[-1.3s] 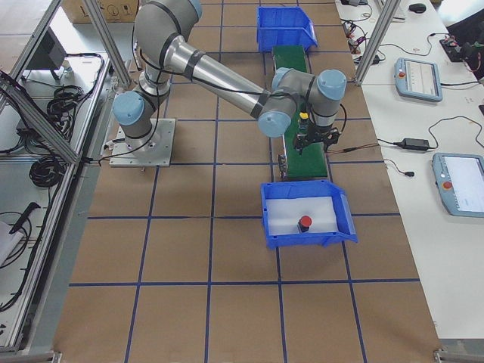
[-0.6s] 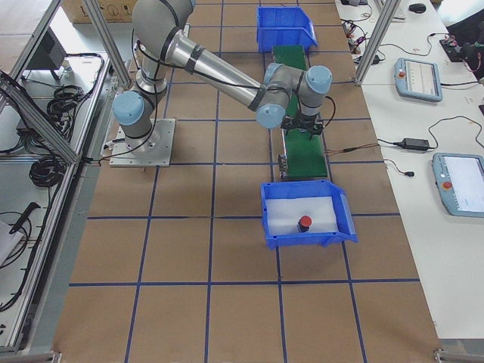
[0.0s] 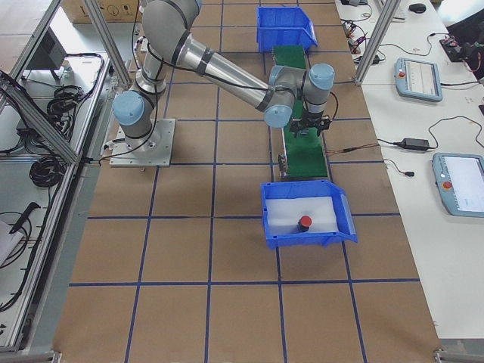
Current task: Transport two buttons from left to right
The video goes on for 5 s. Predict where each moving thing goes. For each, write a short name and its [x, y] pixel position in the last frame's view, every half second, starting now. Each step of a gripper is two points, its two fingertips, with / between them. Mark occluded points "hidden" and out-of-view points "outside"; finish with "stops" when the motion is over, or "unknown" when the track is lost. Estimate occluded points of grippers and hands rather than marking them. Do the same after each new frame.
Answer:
yellow push button: [304, 130] [304, 132] [305, 134] [305, 135] [306, 136] [307, 139] [313, 142] [314, 156] [307, 192] [305, 205] [306, 203]
robot's right gripper: [296, 136]/[317, 135] [293, 139]/[314, 137] [293, 139]/[313, 138] [293, 139]/[314, 138] [293, 139]/[314, 138] [295, 140]/[313, 139] [303, 139]/[313, 139] [309, 162]/[320, 161] [301, 202]/[312, 201] [296, 210]/[306, 209] [296, 207]/[310, 205]

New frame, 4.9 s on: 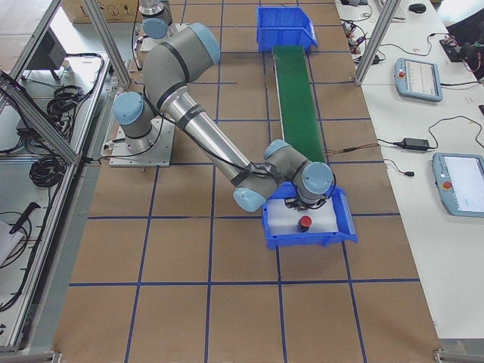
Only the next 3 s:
robot's right gripper: [296, 208]/[308, 206] [290, 197]/[315, 195] [282, 155]/[311, 156] [261, 107]/[287, 115] [257, 64]/[279, 73] [254, 37]/[271, 47] [260, 30]/[269, 43]

